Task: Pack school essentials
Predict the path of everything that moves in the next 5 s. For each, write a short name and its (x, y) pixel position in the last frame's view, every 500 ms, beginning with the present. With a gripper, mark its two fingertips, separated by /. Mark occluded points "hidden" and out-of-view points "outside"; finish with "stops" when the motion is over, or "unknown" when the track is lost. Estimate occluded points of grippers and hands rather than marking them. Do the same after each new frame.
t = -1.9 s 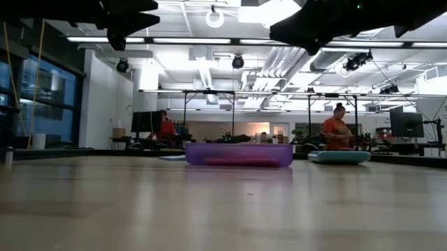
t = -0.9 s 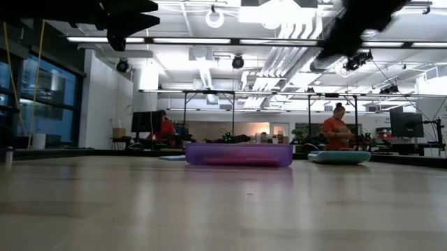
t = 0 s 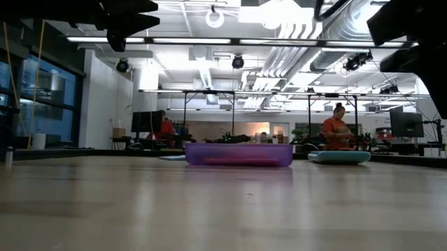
pencil with orange eraser cap: hidden hidden hidden hidden hidden (441, 177) (414, 164) (291, 95) (236, 51) (228, 45) (237, 66)
robot's left gripper: (160, 20)/(158, 8) (160, 20)/(158, 8) (158, 26)/(155, 14) (159, 22)/(157, 10) (159, 22)/(156, 10) (159, 22)/(156, 9) (159, 22)/(156, 9) (159, 17)/(157, 3) (167, 12)/(165, 0) (177, 16)/(176, 5) (177, 16)/(176, 5)
robot's right gripper: outside (406, 118)/(420, 121) (446, 132)/outside outside outside outside (426, 170)/(427, 170) (266, 61)/(266, 61) (231, 20)/(231, 20) (231, 12)/(231, 12) (232, 33)/(232, 33)

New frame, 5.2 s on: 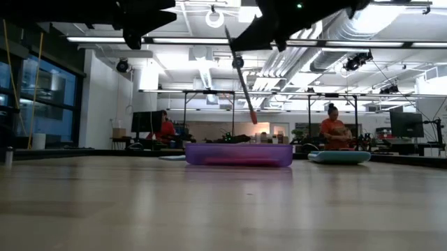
translucent purple pencil box: (239, 155) (239, 155) (240, 155) (243, 155) (249, 155) (256, 155) (263, 155) stops
pencil with orange eraser cap: (241, 75) (244, 102) (249, 122) (255, 129) (259, 137) (264, 146) (269, 154) (269, 160) (268, 164) stops
robot's right gripper: (232, 49)/(232, 49) (220, 93)/(220, 93) (231, 107)/(231, 107) (234, 111)/(234, 111) (235, 129)/(235, 129) (233, 144)/(233, 144) (234, 151)/(235, 151) (253, 126)/(255, 124) (255, 73)/(258, 78) (253, 42)/(255, 49) (253, 43)/(255, 49)

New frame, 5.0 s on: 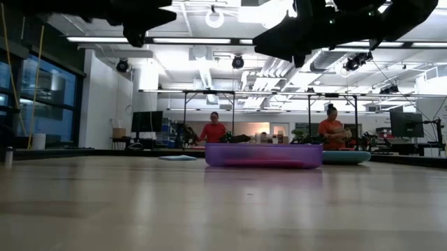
blue pen: hidden hidden hidden hidden hidden hidden (87, 13) hidden (262, 156) (264, 165) (265, 165)
robot's left gripper: (176, 15)/(172, 3) (30, 71)/outside outside outside outside outside outside outside (179, 40)/(179, 40) (173, 16)/(173, 16) (172, 17)/(172, 17)
robot's right gripper: (253, 43)/(255, 49) (253, 43)/(254, 49) (253, 43)/(254, 50) (253, 44)/(255, 50) (253, 44)/(255, 51) (253, 44)/(255, 51) (253, 45)/(255, 52) (253, 47)/(255, 54) (253, 48)/(255, 54) (254, 44)/(255, 51) (270, 132)/(272, 132)

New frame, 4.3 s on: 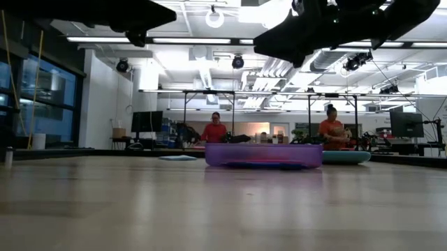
blue pen: (264, 165) (265, 165) (265, 165) (265, 165) (265, 165) (265, 165) (265, 165) (269, 132) (249, 58) (234, 20) (246, 75)
robot's left gripper: (176, 17)/(176, 17) (172, 17)/(172, 17) (172, 17)/(172, 17) (172, 17)/(172, 17) (172, 19)/(172, 19) (172, 19)/(172, 19) (172, 19)/(172, 19) (170, 15)/(170, 15) outside outside outside
robot's right gripper: (253, 43)/(254, 50) (263, 96)/(266, 99) (261, 148)/(264, 147) (260, 149)/(260, 149) (259, 152)/(260, 152) (262, 176)/(264, 173) (266, 177)/(266, 177) (277, 150)/(277, 150) (237, 28)/(237, 28) (227, 6)/(227, 6) (229, 57)/(229, 57)

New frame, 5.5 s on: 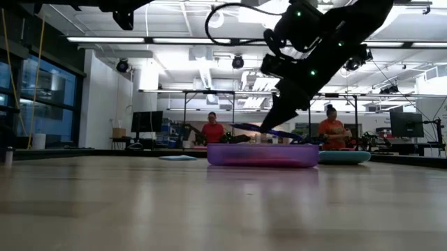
blue pen: (267, 131) (274, 143) (261, 135) (263, 147) (265, 153) (264, 159) stops
robot's left gripper: outside outside outside outside outside outside (165, 0)/(165, 0) (165, 0)/(165, 0) (179, 77)/(181, 77) (173, 139)/(179, 140) (173, 152)/(179, 154)
robot's right gripper: (260, 130)/(260, 130) (266, 146)/(266, 146) (258, 135)/(258, 135) (258, 146)/(258, 146) (259, 145)/(261, 144) (242, 54)/(244, 59) (243, 21)/(244, 27) (243, 22)/(244, 28) (242, 23)/(244, 30) (242, 27)/(244, 33) (242, 28)/(244, 34)

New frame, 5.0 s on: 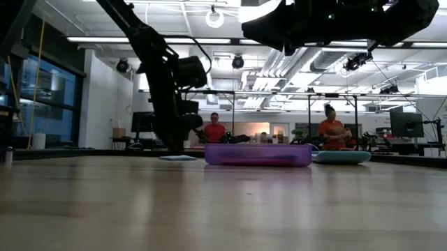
light blue sticky note pad: (178, 158) (177, 158) (173, 158) (173, 158) (172, 158) (172, 158) (170, 159) (157, 160) (142, 162) (136, 162) (136, 162)
robot's left gripper: (173, 152)/(179, 154) (170, 157)/(175, 159) (171, 158)/(171, 158) (171, 158)/(171, 158) (173, 144)/(173, 144) (169, 153)/(169, 153) (165, 160)/(165, 160) (149, 165)/(149, 165) (142, 149)/(142, 149) (184, 127)/(185, 127) (173, 140)/(183, 144)
robot's right gripper: (242, 28)/(244, 34) (242, 32)/(244, 38) (242, 32)/(244, 38) (242, 32)/(244, 38) (242, 34)/(244, 40) (242, 37)/(244, 43) (242, 41)/(244, 47) (242, 42)/(244, 48) stops

